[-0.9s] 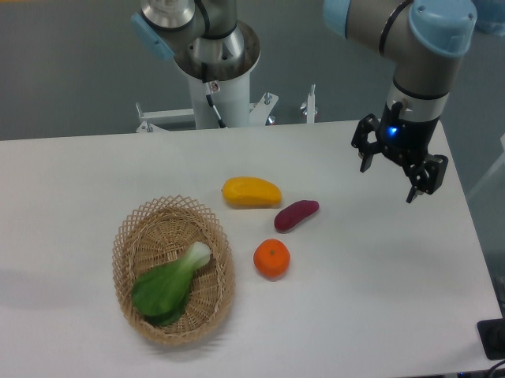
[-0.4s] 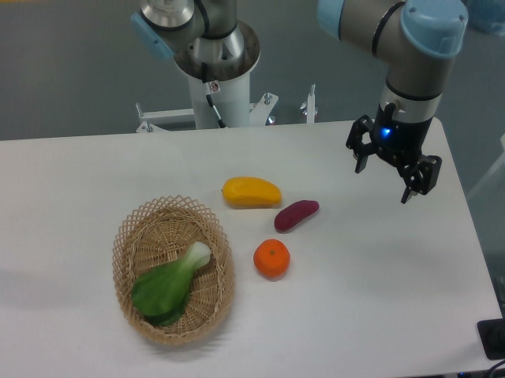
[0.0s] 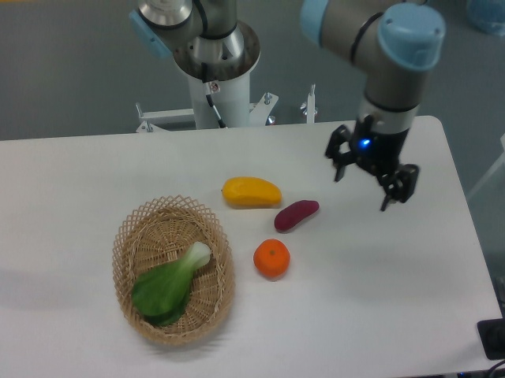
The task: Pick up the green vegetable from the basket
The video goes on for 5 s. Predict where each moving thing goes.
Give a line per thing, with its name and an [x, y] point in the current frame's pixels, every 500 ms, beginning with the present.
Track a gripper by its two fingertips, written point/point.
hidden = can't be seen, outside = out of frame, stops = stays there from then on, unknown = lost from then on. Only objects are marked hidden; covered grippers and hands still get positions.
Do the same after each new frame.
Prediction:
green bok choy: [168, 287] [168, 287] [168, 287] [168, 287] [168, 287] [168, 287] [169, 289] [170, 292] [196, 296] [248, 284] [299, 262]
gripper: [388, 204]/[346, 177] [294, 233]/[254, 210] [227, 255]/[190, 233] [200, 266]/[168, 241] [202, 269]/[170, 245] [209, 270]/[177, 248] [200, 272]/[187, 263] [199, 273]/[188, 265] [224, 275]/[210, 267] [277, 261]/[261, 253] [343, 234]/[326, 225]

